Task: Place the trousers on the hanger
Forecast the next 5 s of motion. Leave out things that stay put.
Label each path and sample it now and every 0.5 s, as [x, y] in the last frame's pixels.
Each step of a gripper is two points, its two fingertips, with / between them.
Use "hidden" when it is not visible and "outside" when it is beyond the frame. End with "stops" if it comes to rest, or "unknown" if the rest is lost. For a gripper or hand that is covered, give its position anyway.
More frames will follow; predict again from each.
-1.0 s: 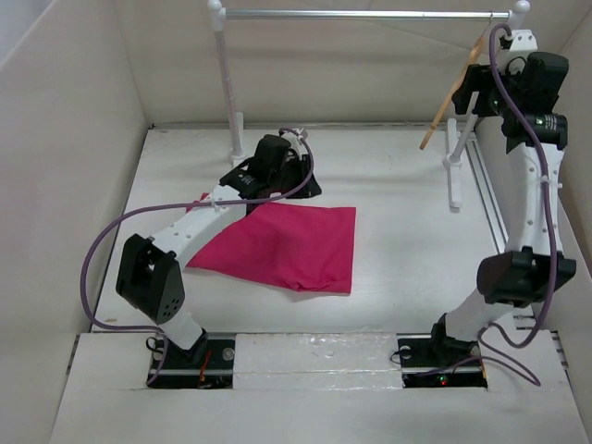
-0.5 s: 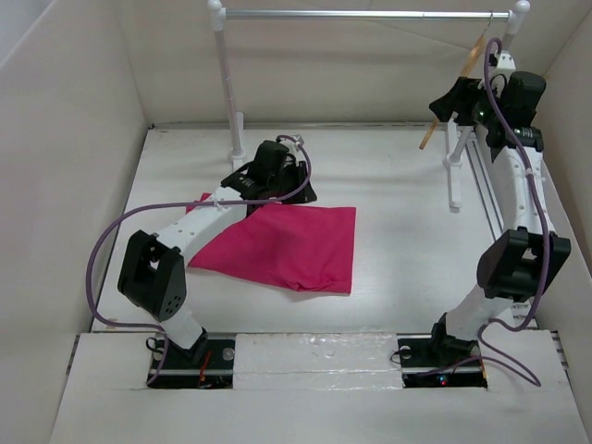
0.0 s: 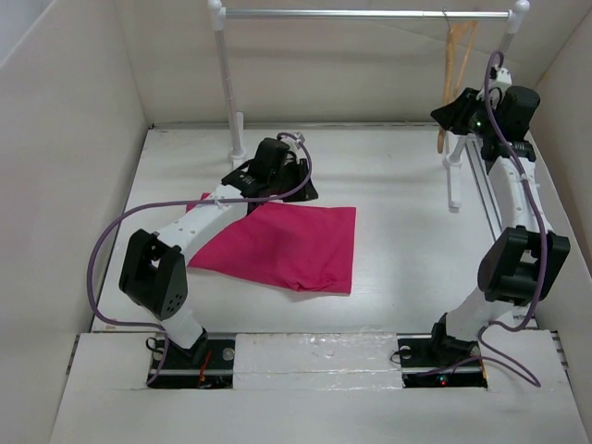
wooden hanger: [453, 79] [442, 84] [432, 93] [405, 127] [397, 145] [383, 184] [353, 242] [351, 246] [352, 244] [348, 245] [326, 245]
pink trousers: [271, 243] [271, 243] [271, 243] [271, 243] [271, 243] [271, 243] [271, 243] [271, 243] [271, 243] [283, 245] [336, 237]
robot's left gripper: [311, 195]/[318, 195] [326, 151]/[342, 151] [350, 144]/[368, 145] [370, 134]/[391, 133] [368, 145]/[385, 143] [357, 186]/[360, 186] [342, 237]/[346, 236] [346, 244]/[350, 243] [344, 242]/[347, 241] [342, 243]/[346, 242] [320, 237]/[323, 237]
robot's right gripper: [433, 111]/[437, 112] [440, 105]/[445, 104] [431, 119]/[435, 118] [404, 166]/[407, 165] [384, 184]/[388, 182] [386, 229]/[403, 219] [370, 239]/[370, 239] [352, 246]/[362, 241] [342, 248]/[350, 244] [353, 240]/[353, 240] [414, 229]/[414, 229]

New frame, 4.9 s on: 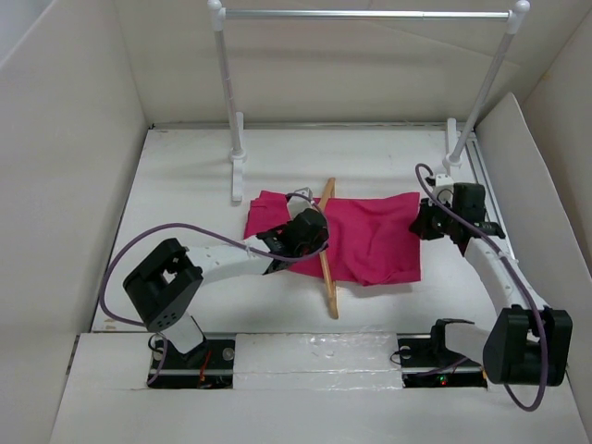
wooden hanger: [327, 245] [325, 246] [328, 237] [338, 211] [346, 184] [353, 157] [379, 133] [420, 95] [436, 83] [449, 85] [463, 94]
pink trousers: [337, 237] [335, 239] [335, 237] [341, 224] [345, 207] [351, 187] [372, 172] [413, 138] [416, 125] [433, 130] [446, 152]
robot's left gripper: [321, 237]/[325, 237] [320, 238]/[324, 237] [326, 223]/[330, 223] [334, 183]/[339, 182] [342, 178]/[347, 178] [346, 147]/[363, 146] [325, 110]/[366, 108] [297, 169]/[335, 169] [294, 192]/[330, 192] [295, 210]/[330, 210] [306, 180]/[340, 177]
robot's right gripper: [411, 227]/[411, 227] [410, 236]/[410, 236] [393, 224]/[413, 216] [330, 233]/[346, 215] [314, 213]/[323, 206] [330, 190]/[333, 189] [362, 150]/[365, 150] [408, 95]/[409, 96] [418, 82]/[419, 84] [439, 84]/[439, 87] [455, 78]/[463, 87]

